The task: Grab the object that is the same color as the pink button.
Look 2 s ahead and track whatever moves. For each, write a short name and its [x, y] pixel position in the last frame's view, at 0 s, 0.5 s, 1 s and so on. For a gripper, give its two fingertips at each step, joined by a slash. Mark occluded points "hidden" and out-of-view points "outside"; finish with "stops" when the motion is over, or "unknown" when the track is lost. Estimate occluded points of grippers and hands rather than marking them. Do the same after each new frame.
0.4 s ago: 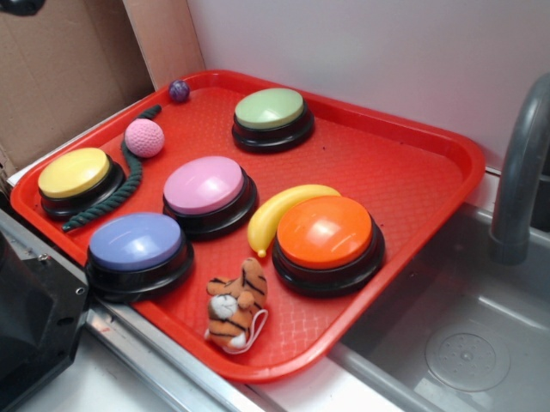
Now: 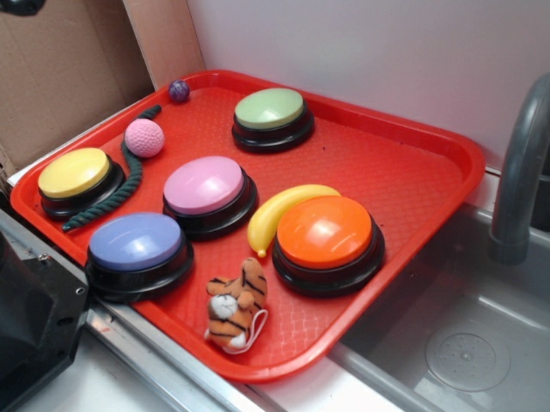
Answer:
robot's right gripper: outside/[32, 20] [7, 34]/[70, 29] [45, 74]/[110, 66] [93, 120]/[150, 113] [116, 142]/[169, 137]

